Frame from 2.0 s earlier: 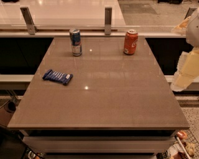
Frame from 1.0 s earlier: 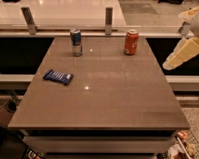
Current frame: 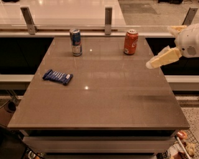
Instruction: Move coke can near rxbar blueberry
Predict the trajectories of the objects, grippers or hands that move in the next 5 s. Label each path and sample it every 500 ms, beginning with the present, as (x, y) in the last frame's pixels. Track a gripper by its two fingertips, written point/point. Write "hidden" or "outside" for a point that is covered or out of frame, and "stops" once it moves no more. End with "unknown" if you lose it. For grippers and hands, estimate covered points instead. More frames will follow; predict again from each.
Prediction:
robot gripper: (148, 66)/(168, 28) (145, 64)/(166, 30) (143, 59)/(165, 29) (141, 53)/(164, 27) (140, 48)/(163, 25) (135, 45)/(157, 25) (129, 45)/(152, 27) (125, 45)/(147, 29) (124, 45)/(143, 31) (123, 43)/(137, 32) (124, 40)/(132, 34)

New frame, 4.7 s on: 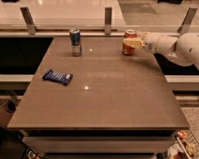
red coke can: (129, 43) (128, 43) (127, 43) (127, 43) (126, 44) (122, 47) (113, 50) (104, 56) (98, 64) (92, 71) (86, 74)
robot gripper: (124, 41)/(134, 33) (124, 40)/(132, 34) (123, 40)/(132, 34) (123, 41)/(131, 34) (121, 42)/(129, 34) (116, 45)/(125, 36) (108, 50)/(117, 39) (98, 55)/(107, 44) (91, 64)/(101, 52) (85, 71)/(95, 58) (79, 75)/(89, 62)

